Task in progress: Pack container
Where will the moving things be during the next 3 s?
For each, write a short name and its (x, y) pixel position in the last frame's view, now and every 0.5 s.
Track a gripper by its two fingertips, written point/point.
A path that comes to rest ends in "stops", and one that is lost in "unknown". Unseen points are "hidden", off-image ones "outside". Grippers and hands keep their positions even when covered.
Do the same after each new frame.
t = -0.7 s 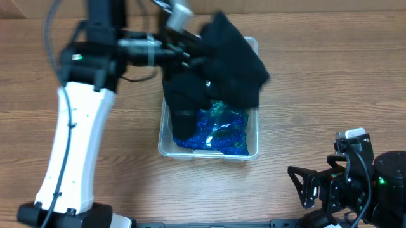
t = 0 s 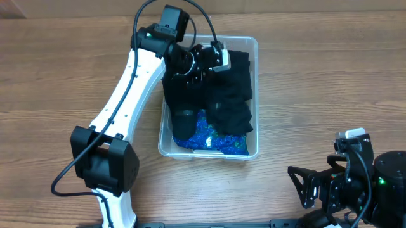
robot's left gripper: (218, 76)/(218, 79) (176, 20)/(207, 41) (104, 127)/(144, 143) (108, 169)/(147, 179) (127, 150)/(159, 158) (121, 151)/(152, 153) (121, 151)/(152, 153)
robot's right gripper: (291, 170)/(329, 159) (291, 170)/(329, 159) (291, 170)/(329, 159) (291, 170)/(329, 159) (291, 170)/(329, 159) (291, 170)/(329, 159) (295, 143)/(334, 137)

